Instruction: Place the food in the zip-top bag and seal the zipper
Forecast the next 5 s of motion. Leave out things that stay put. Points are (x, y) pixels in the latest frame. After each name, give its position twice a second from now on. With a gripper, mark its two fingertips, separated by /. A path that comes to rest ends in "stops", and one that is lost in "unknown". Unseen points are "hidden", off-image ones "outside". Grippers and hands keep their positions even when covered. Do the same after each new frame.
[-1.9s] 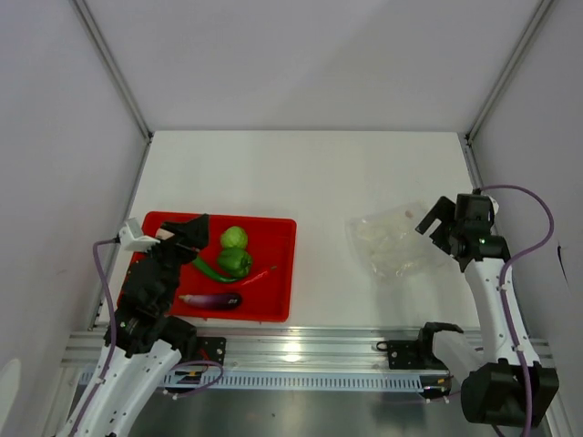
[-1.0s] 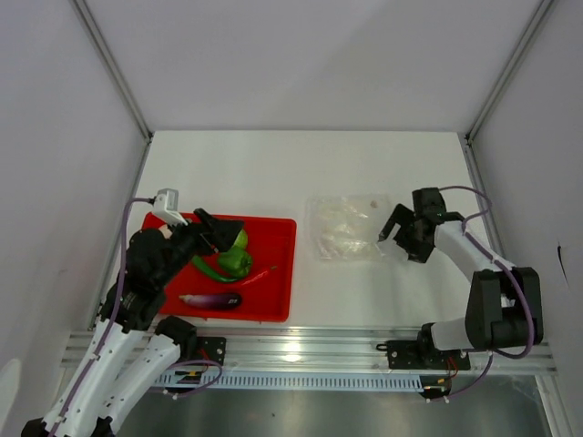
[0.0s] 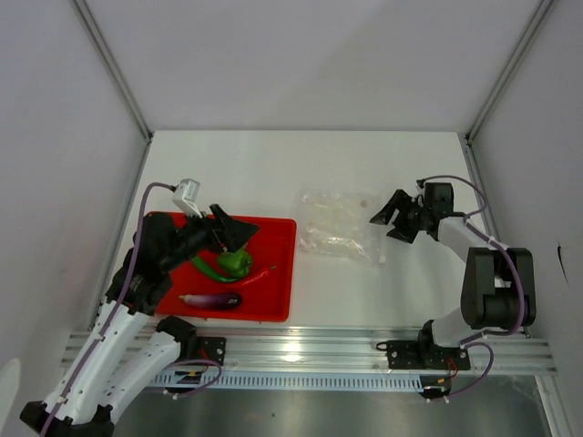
clear zip-top bag: (340, 225) (340, 223) (348, 212) (338, 216) (344, 227) (339, 232) (329, 228) (332, 239) (337, 241) (341, 241) (352, 245)
robot's left gripper: (239, 225)/(258, 226) (251, 229)/(267, 228) (269, 217)/(282, 217) (290, 210)/(304, 210) (300, 219)/(317, 220) (315, 225)/(332, 225) (326, 231)/(326, 231) (328, 235)/(328, 235) (332, 238)/(332, 238) (330, 243)/(330, 243) (347, 263)/(347, 263)
robot's right gripper: (371, 220)/(387, 233) (366, 224)/(370, 226) (356, 199)/(356, 199) (339, 235)/(339, 235) (333, 244)/(333, 244) (326, 248)/(326, 248) (321, 259)/(346, 244) (348, 237)/(379, 227) (327, 250)/(353, 240) (355, 246)/(357, 245) (408, 235)/(408, 235)

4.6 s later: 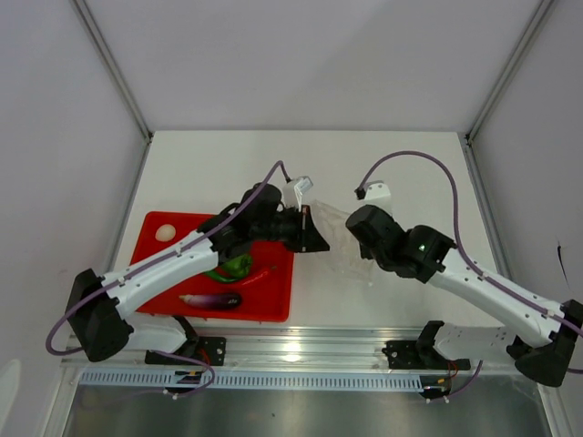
clear zip-top bag: (343, 241) (356, 247) (369, 253) (369, 258) (361, 259) stops
green chili pepper: (210, 270) (210, 270) (210, 270) (210, 270) (210, 270) (210, 270) (210, 270) (210, 270) (210, 270) (213, 267) (199, 236)
robot's left gripper: (329, 248)/(329, 248) (353, 267)/(353, 267) (334, 261)/(351, 269) (263, 232)/(284, 240) (234, 248)/(262, 239) (220, 266)/(248, 251) (223, 276)/(250, 262) (204, 268)/(224, 244) (198, 280)/(210, 257) (209, 272)/(212, 265) (195, 240)/(199, 234)
robot's right gripper: (368, 238)/(368, 238) (418, 238)/(418, 238) (398, 249)/(398, 249) (382, 248)/(382, 248) (369, 247)/(369, 247) (373, 251)/(373, 251) (369, 253)/(369, 253) (367, 254)/(367, 254) stops

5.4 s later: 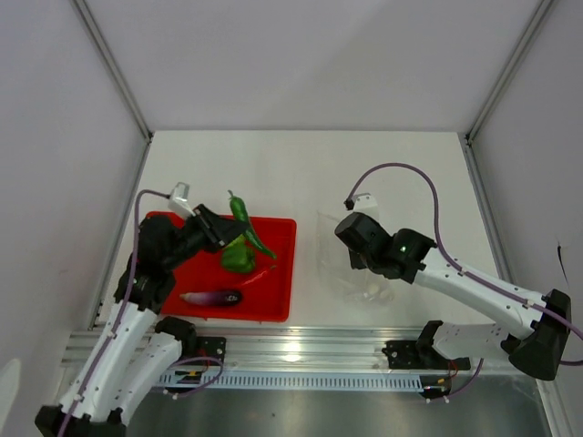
clear zip-top bag: (353, 259) (348, 259) (339, 260) (340, 260) (346, 259) (344, 257) (345, 259) stops
green chili pepper: (249, 229) (286, 232) (314, 229) (319, 251) (332, 264) (345, 269) (350, 272) (351, 274) stops
robot's left gripper: (245, 226)/(248, 224) (282, 228)/(287, 227) (307, 224)/(314, 223) (313, 247)/(320, 246) (316, 262)/(343, 259) (289, 236)/(318, 237) (255, 248)/(282, 250) (249, 283)/(275, 285) (252, 280)/(279, 283) (240, 274)/(269, 277) (246, 276)/(270, 278)
robot's right gripper: (357, 253)/(357, 253) (351, 255)/(351, 255) (343, 254)/(343, 254) (342, 251)/(342, 251) (344, 248)/(344, 248) (348, 249)/(348, 249) (351, 253)/(351, 253) (351, 255)/(351, 255) stops

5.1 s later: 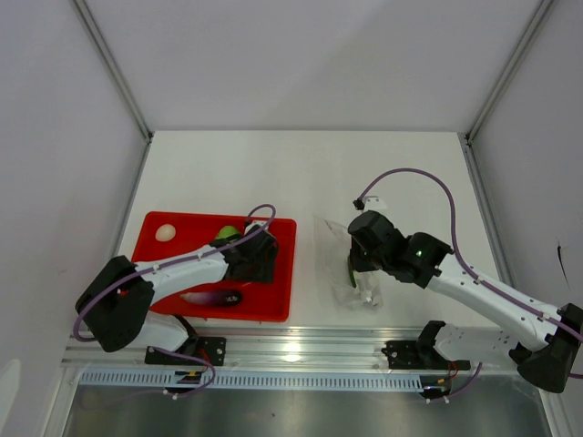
clear zip-top bag: (347, 261) (347, 261) (346, 261) (347, 261) (346, 262) (339, 261) (336, 261) (334, 263) (338, 259) (338, 255) (338, 247)
green chili pepper: (353, 276) (353, 276) (356, 276) (356, 275) (354, 275) (341, 279) (336, 275) (337, 277) (338, 271) (338, 268) (332, 257)
red chili pepper: (252, 279) (246, 271) (261, 250) (292, 238) (312, 231) (321, 234) (325, 254) (330, 267) (334, 278) (332, 272) (333, 269)
purple eggplant: (213, 298) (206, 292) (204, 289) (206, 293) stops
robot's left gripper: (248, 276)/(269, 278) (250, 265)/(259, 265) (257, 219)/(266, 219) (300, 230)/(303, 230) (319, 207)/(319, 204) (323, 209)/(323, 207) (326, 239)/(330, 236) (323, 246)/(341, 236) (296, 228)/(315, 227) (286, 240)/(299, 242) (239, 262)/(262, 247)
robot's right gripper: (350, 258)/(350, 258) (350, 258)/(350, 258) (347, 258)/(347, 258) (344, 257)/(344, 257) (341, 257)/(341, 257) (339, 256)/(339, 256) (341, 252)/(341, 252) (341, 252)/(341, 252) (343, 251)/(343, 251) (345, 245)/(345, 245) (351, 242)/(351, 242)

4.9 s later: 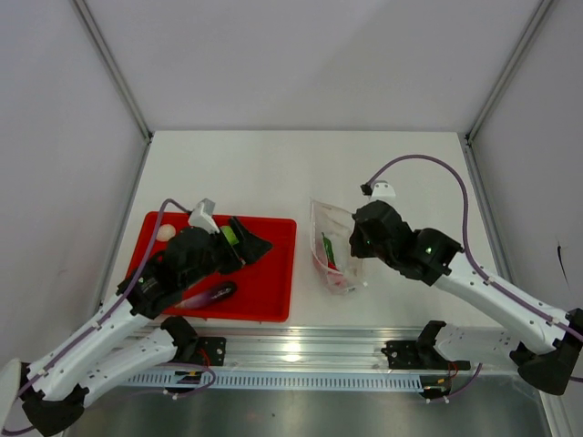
clear zip-top bag: (337, 246) (341, 252) (340, 252) (339, 253) (341, 253) (342, 253) (342, 253) (341, 255) (338, 249) (343, 253) (346, 256)
red chili pepper: (332, 269) (335, 270) (335, 272) (334, 274) (335, 274) (334, 275) (332, 276) (334, 277) (335, 274) (346, 264) (357, 273)
purple eggplant: (208, 296) (208, 296) (208, 296) (208, 295) (209, 291) (235, 259) (264, 224) (312, 236) (329, 247) (331, 248) (338, 252)
robot's left gripper: (247, 254)/(271, 244) (210, 280)/(224, 250) (210, 297)/(216, 267) (212, 300)/(217, 273) (215, 299)/(218, 283) (213, 270)/(216, 255) (257, 232)/(266, 223) (314, 247)/(320, 246) (330, 260)/(337, 256) (331, 259)/(340, 252) (330, 255)/(342, 247)

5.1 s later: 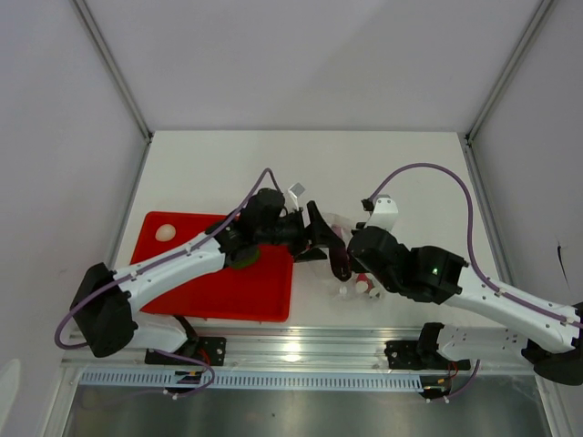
red chili pepper: (359, 275) (339, 278) stops
purple eggplant: (339, 253) (333, 267) stops
green bell pepper: (242, 253) (242, 253) (242, 253) (242, 253) (242, 253) (242, 253) (240, 253) (265, 244) (292, 235) (315, 235) (320, 243)
robot's left gripper: (327, 255)/(344, 244) (309, 242)/(326, 242) (254, 228)/(278, 220) (236, 265)/(262, 248) (231, 264)/(256, 245) (230, 268)/(255, 249) (229, 267)/(253, 249) (238, 247)/(259, 231) (279, 234)/(291, 229) (314, 249)/(328, 241) (306, 254)/(329, 247)

